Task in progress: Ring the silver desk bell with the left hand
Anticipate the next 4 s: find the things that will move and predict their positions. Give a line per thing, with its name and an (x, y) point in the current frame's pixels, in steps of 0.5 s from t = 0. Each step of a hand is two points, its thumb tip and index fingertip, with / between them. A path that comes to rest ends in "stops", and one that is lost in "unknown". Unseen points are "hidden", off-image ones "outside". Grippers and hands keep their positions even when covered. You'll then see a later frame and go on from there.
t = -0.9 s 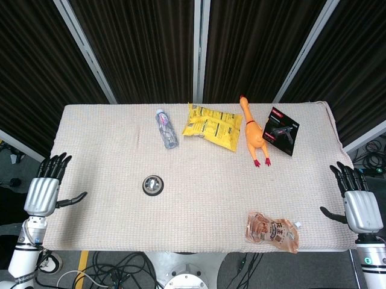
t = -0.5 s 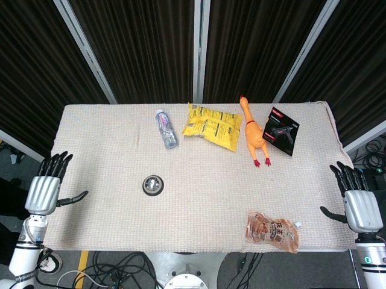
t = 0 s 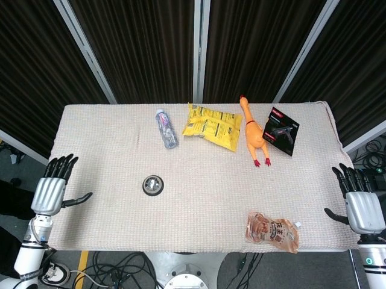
left robot hand: (92, 193)/(78, 157) (116, 194)/(107, 158) (156, 198)/(153, 164) (171, 200)/(168, 168) (171, 202)/(169, 170) (171, 204)/(169, 172) (172, 202)/(170, 170) (171, 201)/(169, 168) (142, 194)/(134, 159)
right robot hand: (324, 209)/(332, 167) (326, 209)/(334, 168) (329, 208)/(339, 165) (331, 207)/(343, 164) (331, 207)/(343, 165) (331, 208)/(342, 165) (330, 207)/(341, 165) (329, 207)/(340, 165) (324, 207)/(335, 165)

